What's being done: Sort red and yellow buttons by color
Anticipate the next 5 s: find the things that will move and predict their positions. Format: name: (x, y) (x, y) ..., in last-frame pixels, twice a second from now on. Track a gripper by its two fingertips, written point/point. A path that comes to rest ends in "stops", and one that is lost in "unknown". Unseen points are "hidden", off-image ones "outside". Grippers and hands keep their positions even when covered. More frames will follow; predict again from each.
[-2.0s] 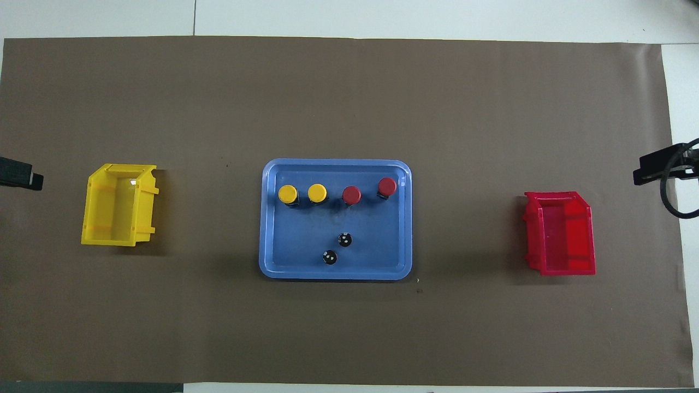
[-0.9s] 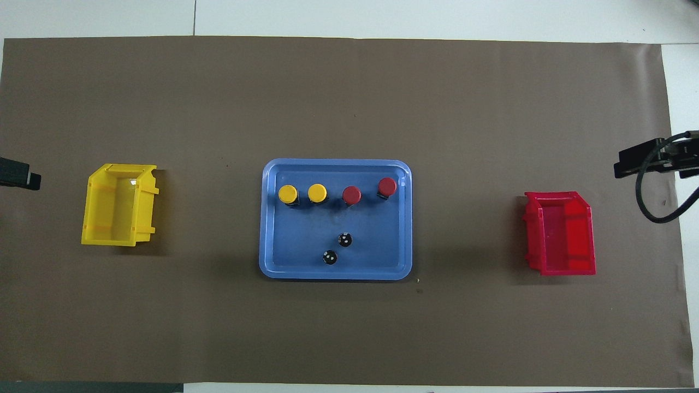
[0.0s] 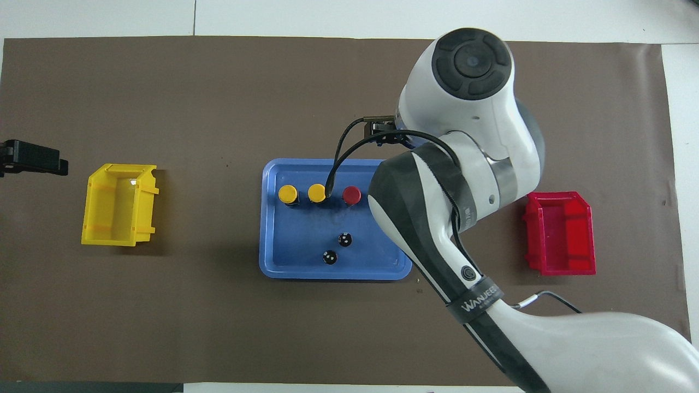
red button: hidden hidden hidden (386, 189) (464, 175) (574, 205) (574, 231) (566, 242) (563, 246) stops
yellow button: (288, 194) (288, 194) (288, 194) (288, 194) (288, 194) (288, 194) (288, 194) (286, 193) (236, 187) (124, 179) (104, 197)
robot's left gripper: (61, 167)/(0, 169) (151, 162)/(99, 170) (209, 167)/(162, 179) (267, 175)/(225, 187) (289, 189)/(254, 199) (297, 191)/(264, 200) (299, 192)/(269, 200) (294, 191)/(277, 195) (258, 180)/(239, 185) (121, 174)/(100, 177) (99, 193)/(80, 195)
robot's right gripper: (430, 141)/(382, 140) (401, 181)/(362, 179) (402, 185)/(371, 184) (396, 185)/(379, 184) (463, 163)/(443, 163) (605, 194)/(586, 197) (588, 228)/(571, 232) (577, 237)/(560, 241) (574, 241)/(555, 245) (582, 236)/(556, 242) (555, 196)/(523, 201)

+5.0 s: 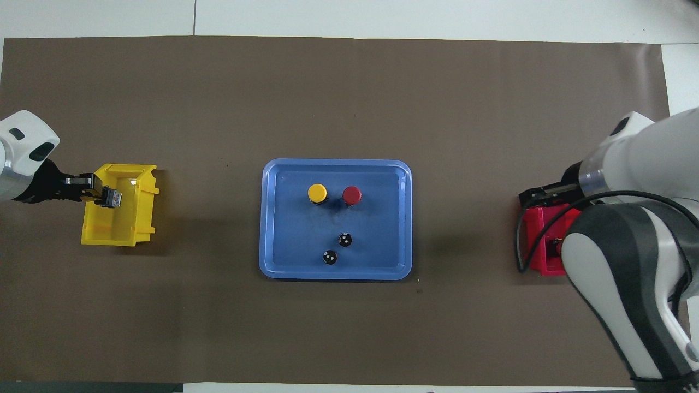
red button: (351, 195) (351, 195) (351, 195) hidden hidden hidden (547, 193) (566, 202) (563, 210) (561, 215) (561, 216)
yellow button: (104, 196) (114, 216) (115, 223) (115, 223) (115, 223) (115, 223) (115, 223) hidden (115, 223) stops
yellow button: (317, 193) (317, 193) (317, 193) (317, 193) (317, 193) (317, 193) (317, 193) (317, 193) hidden hidden (263, 177)
robot's left gripper: (99, 193)/(79, 194) (115, 214)/(97, 215) (113, 218)/(96, 220) (114, 218)/(96, 220) (119, 220)/(98, 222) (106, 201)/(70, 204) (212, 193)/(173, 201) (322, 205)/(285, 215) (330, 193)/(296, 203) (324, 191)/(307, 196) (304, 179)/(286, 185)
robot's right gripper: (558, 197)/(527, 203) (396, 171)/(360, 172) (365, 182)/(334, 183) (367, 189)/(340, 191) (362, 191)/(345, 191) (439, 167)/(420, 168) (575, 185)/(555, 188) (580, 194)/(561, 196) (575, 203)/(557, 204) (570, 207)/(552, 208) (569, 208)/(552, 210)

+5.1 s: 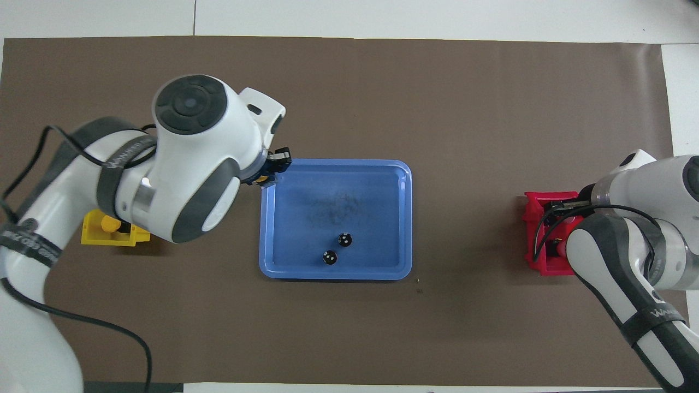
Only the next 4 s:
yellow button: (263, 177) (166, 166) (126, 175) (112, 182) (116, 183) stops
robot's left gripper: (272, 173)/(253, 178) (107, 155)/(86, 157) (99, 174)/(79, 173) (106, 185)/(87, 183) (113, 182)/(95, 181) (117, 185)/(100, 184) (119, 184)/(97, 183) (116, 180)/(83, 178) (97, 172)/(48, 167)
robot's right gripper: (569, 209)/(551, 210) (571, 211)/(550, 213) (575, 209)/(552, 211) (585, 201)/(562, 204) (637, 178)/(587, 183) (691, 168)/(631, 172) outside/(642, 171) stops

